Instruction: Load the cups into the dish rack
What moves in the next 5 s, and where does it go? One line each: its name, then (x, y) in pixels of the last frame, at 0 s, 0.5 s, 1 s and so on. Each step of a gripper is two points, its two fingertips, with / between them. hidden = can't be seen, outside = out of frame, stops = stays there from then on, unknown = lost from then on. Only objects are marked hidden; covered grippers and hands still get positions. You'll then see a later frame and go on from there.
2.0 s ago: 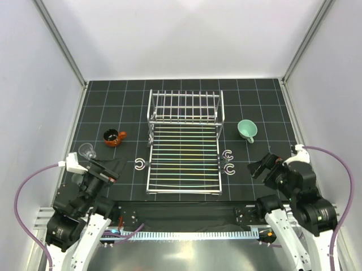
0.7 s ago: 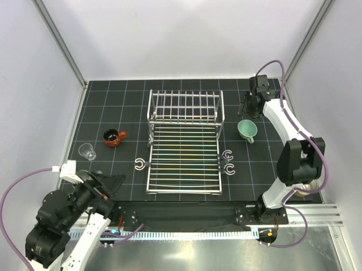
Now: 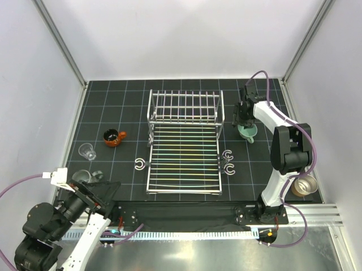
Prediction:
mint green mug: (247, 130) (251, 131) (259, 96) (217, 120) (209, 130) (207, 134) (207, 137) (206, 139) (184, 153) (191, 155) hidden
robot's left gripper: (110, 181)/(120, 181) (120, 183)/(127, 185) (143, 181)/(148, 180) (150, 151)/(154, 150) (177, 141)/(181, 142) (197, 153)/(202, 158) (204, 150)/(208, 152) (207, 154)/(207, 154) (179, 165)/(180, 166) (188, 164)/(189, 164) (198, 159)/(199, 159)
robot's right gripper: (235, 127)/(244, 128) (242, 127)/(242, 127) (255, 89)/(255, 89) (221, 115)/(221, 115) (216, 123)/(215, 123) (215, 128)/(215, 128) (213, 131)/(213, 131) (216, 135)/(215, 136) (231, 150)/(238, 151) (235, 157)/(242, 158) (241, 158)/(248, 159)

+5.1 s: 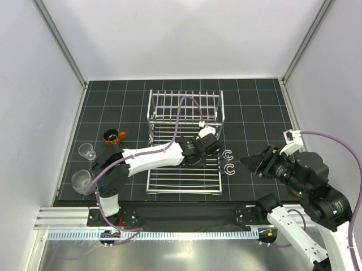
orange mug: (113, 138) (113, 138) (113, 138) (113, 138) hidden (113, 138) (113, 138) (112, 138) (112, 138) (110, 135) (116, 122)
robot's left gripper: (198, 159)/(198, 159) (199, 157)/(202, 158) (192, 158)/(202, 161) (173, 151)/(185, 154) (112, 116)/(130, 111) (100, 128)/(116, 116) (99, 134)/(110, 121) (106, 135)/(114, 124) (111, 136)/(117, 129) (113, 132)/(114, 132) (114, 110)/(114, 110)
robot's right gripper: (242, 158)/(249, 160) (244, 160)/(252, 161) (246, 160)/(253, 162) (242, 163)/(251, 164) (238, 164)/(248, 164) (232, 162)/(252, 164) (235, 160)/(255, 162) (234, 161)/(254, 163) (232, 162)/(251, 163) (225, 170)/(243, 170) (219, 173)/(231, 170)

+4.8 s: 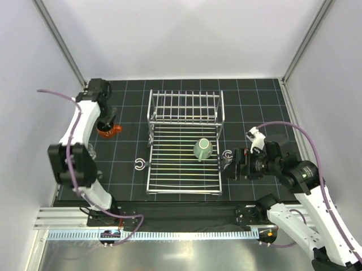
orange mug: (107, 129) (126, 113) (134, 121) (139, 136) (142, 140) (140, 141) (156, 142) (186, 155) (200, 160) (207, 160) (204, 156)
robot's left gripper: (111, 121)/(112, 121) (126, 97)/(126, 97) (133, 123)/(133, 123) (140, 137)/(140, 137) (142, 142)/(142, 142) (139, 143)/(139, 143) (145, 145)/(144, 151) (139, 144)/(143, 147) (143, 144)/(149, 143) (144, 147)/(151, 144) (144, 148)/(150, 144)
robot's right gripper: (222, 174)/(238, 173) (209, 170)/(217, 167) (171, 171)/(179, 165) (149, 164)/(155, 158) (142, 157)/(147, 155) (142, 154)/(142, 154) (156, 154)/(157, 154) (192, 169)/(193, 169) (210, 172)/(211, 172) (211, 171)/(212, 171) (204, 166)/(206, 165)

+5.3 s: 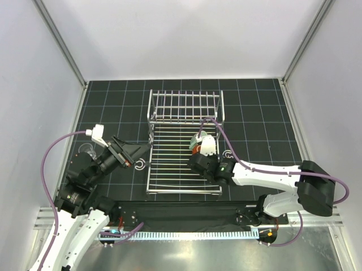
robot's left gripper: (144, 149)/(150, 145) (143, 150)/(150, 145) (134, 151)/(145, 143) (113, 160)/(131, 150) (108, 154)/(129, 145) (97, 162)/(117, 150) (83, 177)/(101, 162) (82, 180)/(95, 164) (85, 178)/(97, 163) (87, 179)/(96, 166) (91, 178)/(95, 172)
robot's right gripper: (205, 164)/(206, 164) (207, 164)/(208, 163) (204, 164)/(211, 162) (204, 164)/(215, 162) (198, 182)/(206, 178) (205, 181)/(213, 176) (211, 175)/(219, 172) (213, 173)/(221, 170) (216, 172)/(224, 170) stops

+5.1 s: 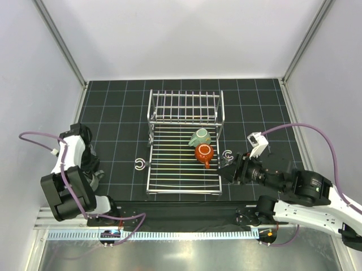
round gray mug: (87, 181) (88, 181) (103, 149) (129, 126) (140, 127) (142, 128) (142, 131) (140, 131) (144, 131) (160, 145) (174, 161)
robot's left gripper: (91, 178)/(95, 173) (90, 171)/(90, 171) (103, 141)/(103, 140) (131, 122)/(131, 122) (139, 131)/(140, 131) (140, 135)/(140, 136) (140, 140)/(140, 141) (140, 140)/(140, 140) (139, 136)/(141, 147) (127, 127)/(138, 142) (111, 130)/(127, 129)
robot's right gripper: (217, 171)/(225, 168) (223, 168)/(231, 165) (214, 169)/(223, 166) (201, 168)/(209, 166) (168, 159)/(175, 161) (158, 145)/(157, 151) (148, 143)/(148, 149) (141, 146)/(141, 150) (141, 148)/(141, 150) (164, 157)/(165, 158) (185, 181)/(187, 179)

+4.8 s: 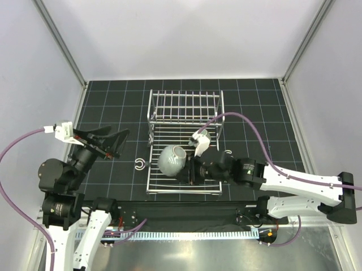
round gray mug: (173, 161) (175, 161) (172, 158) (167, 152) stops
robot's left gripper: (112, 126)/(128, 129) (111, 131)/(126, 128) (115, 134)/(128, 129) (114, 134)/(128, 130) (113, 135)/(128, 130) (111, 139)/(127, 132) (100, 146)/(119, 134) (87, 144)/(104, 131) (83, 147)/(96, 136) (87, 150)/(97, 141) (97, 148)/(97, 148)
robot's right gripper: (177, 176)/(180, 175) (188, 178)/(190, 177) (180, 169)/(183, 167) (175, 162)/(177, 160) (174, 163)/(177, 161) (167, 163)/(180, 155) (183, 177)/(196, 168) (191, 177)/(204, 169) (194, 176)/(207, 169) (192, 176)/(205, 170) (188, 177)/(202, 171)

